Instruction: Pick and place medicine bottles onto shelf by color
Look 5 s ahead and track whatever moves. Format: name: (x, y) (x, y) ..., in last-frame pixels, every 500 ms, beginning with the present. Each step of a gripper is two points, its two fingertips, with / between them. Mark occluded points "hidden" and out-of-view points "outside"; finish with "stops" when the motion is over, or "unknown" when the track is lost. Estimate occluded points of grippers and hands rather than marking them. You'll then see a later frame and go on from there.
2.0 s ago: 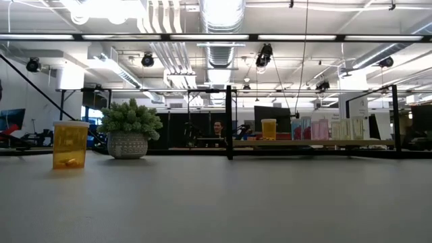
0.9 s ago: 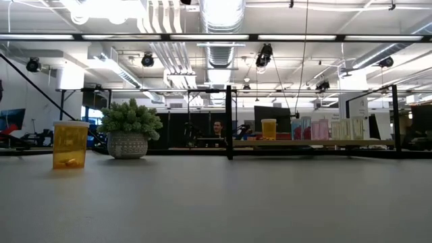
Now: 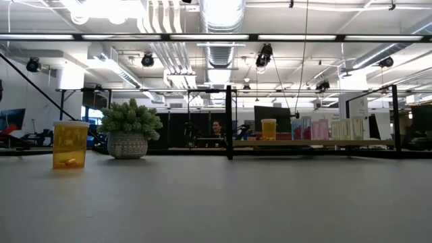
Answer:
pink translucent bottle: hidden hidden hidden hidden hidden hidden hidden hidden hidden (292, 4) (305, 49)
robot's left gripper: outside outside outside outside outside outside outside outside outside outside (261, 3)/outside
robot's right gripper: outside outside outside outside outside outside outside outside outside outside/(295, 3) (305, 46)/(307, 50)

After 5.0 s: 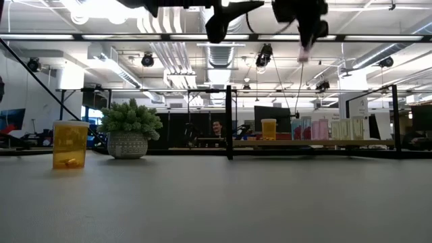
pink translucent bottle: (305, 49) (330, 81) (337, 109) (336, 121) (331, 126) stops
robot's left gripper: (261, 3)/outside (252, 20)/outside (250, 24)/outside (248, 29)/(251, 6) (246, 33)/(249, 12) (245, 35)/(249, 14) stops
robot's right gripper: (305, 46)/(307, 50) (331, 81)/(333, 82) (335, 109)/(337, 109) (339, 122)/(339, 122) (333, 125)/(332, 124) (334, 127)/(332, 127) (335, 128)/(334, 128) (334, 128)/(333, 128) (334, 128)/(333, 127) (321, 105)/(322, 105) (290, 75)/(294, 77)

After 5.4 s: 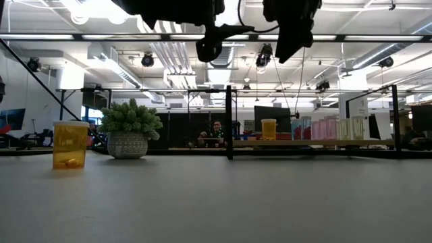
amber pill bottle with white cap: hidden hidden hidden hidden hidden hidden hidden hidden hidden (99, 51) (192, 34)
robot's left gripper: (251, 29)/outside (253, 4)/outside outside outside outside outside outside outside outside (28, 49)/(62, 30) (196, 37)/(211, 19)
robot's right gripper: (278, 57)/(281, 63) (288, 29)/(286, 40) (291, 25)/(286, 36) (290, 26)/(285, 37) (289, 25)/(283, 35) (286, 24)/(280, 34) (302, 33)/(297, 43) (296, 29)/(291, 40) (294, 28)/(289, 39) (290, 16)/(284, 26) outside/(263, 4)

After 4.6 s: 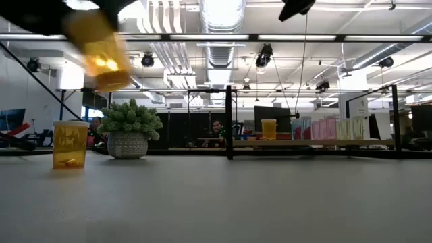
amber pill bottle with white cap: (99, 51) (215, 30) (223, 9) (225, 8) (225, 8) (232, 3) (251, 33) (263, 63) (266, 83) (275, 92) (271, 111)
robot's left gripper: (81, 51)/(109, 31) (203, 35)/(216, 18) (213, 14)/outside (214, 14)/outside (214, 13)/outside (218, 8)/outside (214, 7)/outside (182, 0)/outside outside (176, 6)/outside (179, 15)/(189, 6)
robot's right gripper: (287, 10)/(281, 20) outside outside/(241, 8) (224, 10)/(227, 14) (221, 15)/(223, 18) (230, 9)/(231, 13) (254, 24)/(257, 28) (259, 68)/(268, 70) (256, 81)/(266, 82) (262, 93)/(272, 94) (263, 108)/(273, 111)

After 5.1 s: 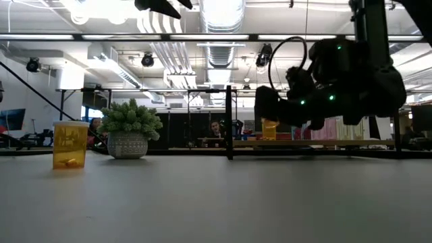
amber pill bottle with white cap: (270, 115) (269, 121) (267, 126) (268, 126) (269, 127) (270, 126) (270, 126) (270, 126) (270, 126) (268, 127) (264, 127)
robot's left gripper: (179, 16)/(190, 7) (181, 18)/(191, 9) (181, 18)/(191, 10) (180, 18)/(191, 10) (180, 22)/(191, 14) stops
robot's right gripper: (260, 113)/(271, 116) (257, 126)/(268, 128) (256, 125)/(267, 127) (256, 125)/(270, 127) (258, 126)/(273, 128) (257, 107)/(271, 110) (256, 87)/(270, 91) (261, 72)/(270, 77) (269, 108)/(277, 111) (265, 120)/(271, 122) (267, 119)/(273, 120)

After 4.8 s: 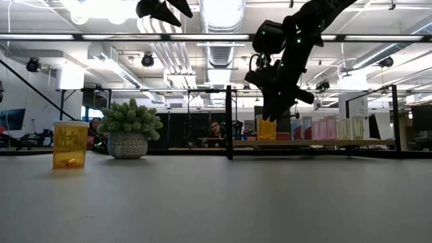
robot's left gripper: (179, 24)/(190, 16) (179, 24)/(190, 16) (179, 24)/(189, 17) (179, 24)/(189, 17) (179, 24)/(189, 17) (179, 24)/(189, 17) (177, 29)/(187, 22) (167, 45)/(178, 33) (119, 71)/(141, 55) (60, 104)/(89, 100) (55, 129)/(83, 132)
robot's right gripper: (265, 119)/(270, 120) (256, 99)/(261, 101) (250, 112)/(254, 113) (252, 114)/(256, 115) (259, 116)/(262, 116) (261, 111)/(265, 111) (257, 91)/(262, 92) (246, 68)/(250, 71) (245, 34)/(249, 41) (250, 31)/(255, 42) (251, 32)/(255, 43)

